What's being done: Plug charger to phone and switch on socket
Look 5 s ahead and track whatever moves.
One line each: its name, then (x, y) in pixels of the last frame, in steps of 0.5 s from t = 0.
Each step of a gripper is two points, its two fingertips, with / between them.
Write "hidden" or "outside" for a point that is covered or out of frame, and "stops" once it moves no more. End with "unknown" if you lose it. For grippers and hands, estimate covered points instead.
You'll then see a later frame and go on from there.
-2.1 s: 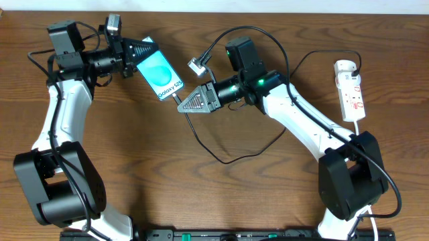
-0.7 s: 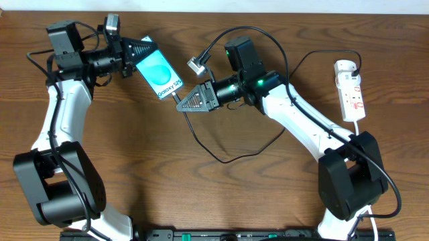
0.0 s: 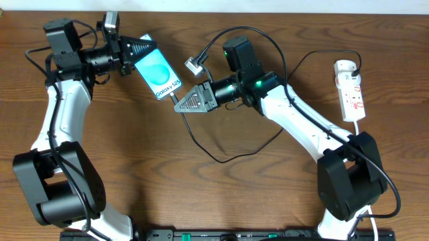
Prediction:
Galaxy phone with blue screen: (153, 66) (153, 66) (157, 64) (158, 64) (158, 63) (158, 62) (158, 61) (158, 61) (155, 61) (150, 60) (145, 60)
robot's left gripper: (157, 47)/(157, 46) (157, 47)/(157, 46) (165, 49)/(165, 48) (166, 49)/(166, 48) (166, 48)/(166, 48) (165, 48)/(165, 48) (165, 48)/(165, 48) (166, 48)/(166, 48) (166, 49)/(166, 48) (161, 48)/(161, 47) (150, 46)/(150, 46)
robot's right gripper: (176, 108)/(176, 108) (175, 108)/(175, 108) (175, 108)/(175, 108) (175, 108)/(175, 108) (175, 107)/(175, 107) (174, 103)/(174, 103) (174, 103)/(174, 103) (173, 100)/(176, 100) (169, 99)/(179, 100) (174, 94)/(184, 95) (205, 75)/(218, 82)

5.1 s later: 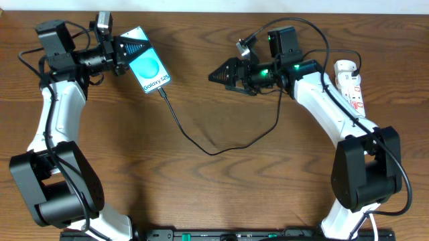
Galaxy phone with blue screen: (144, 60) (144, 60) (146, 72) (144, 92) (143, 108) (159, 117) (167, 118) stops
black charging cable: (275, 126) (275, 125) (277, 127) (279, 131) (284, 134) (300, 138) stops
robot's left gripper: (150, 46)/(150, 46) (150, 46)/(150, 45) (150, 60)/(150, 60) (146, 83)/(146, 83) (143, 100)/(143, 99) (146, 111)/(146, 111) (146, 112)/(146, 111) (146, 112)/(147, 111) (146, 112)/(147, 111) (143, 115)/(149, 108) (146, 112)/(147, 111)
robot's right gripper: (211, 78)/(227, 86) (232, 87)/(256, 96) (254, 79)/(284, 86) (260, 79)/(291, 87) (260, 80)/(291, 88) (260, 81)/(291, 88) (261, 83)/(293, 90) (263, 83)/(295, 90) stops

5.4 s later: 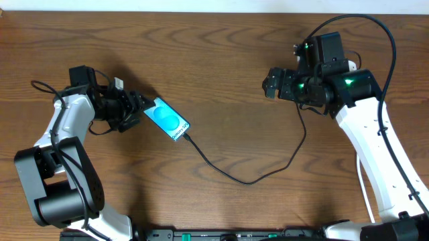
robot's right gripper: (265, 84)/(297, 91) (266, 85)/(299, 92) (295, 80)/(328, 92) (368, 76)/(400, 99) (385, 70)/(413, 91) (376, 69)/(402, 83) (362, 66)/(389, 72) (349, 74)/(372, 81) (341, 71)/(364, 76) (337, 76)/(360, 84) (335, 76)/(357, 85)

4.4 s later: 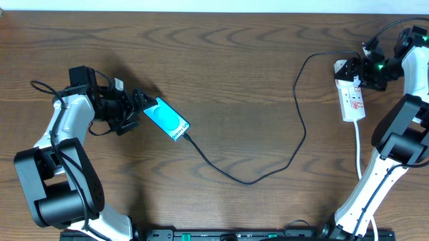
robot's left gripper: (138, 121)/(155, 104) (138, 121)/(155, 104) (138, 122)/(155, 104) (138, 122)/(155, 105) (138, 123)/(155, 105) (138, 123)/(155, 105) (139, 122)/(155, 105) (130, 116)/(150, 98) (119, 116)/(143, 100) stops
robot's right gripper: (337, 76)/(360, 84) (335, 76)/(357, 85) (337, 79)/(361, 87) (336, 79)/(360, 89) (335, 77)/(357, 89) (331, 79)/(351, 90) (353, 64)/(381, 75) (360, 68)/(399, 79) (347, 74)/(392, 83) stops

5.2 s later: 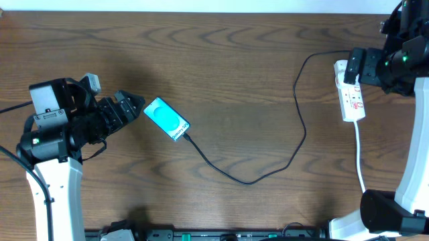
robot's left gripper: (118, 116)/(142, 100) (116, 119)/(141, 103) (113, 134)/(146, 130) (115, 136)/(148, 136) stops
robot's right gripper: (347, 74)/(393, 83) (347, 74)/(393, 83) (347, 74)/(393, 83) (347, 74)/(393, 83) (347, 74)/(393, 83) (347, 74)/(393, 83) (347, 74)/(393, 83) (350, 27)/(398, 35) (333, 87)/(377, 89) (312, 132)/(352, 129) (312, 138)/(352, 135)

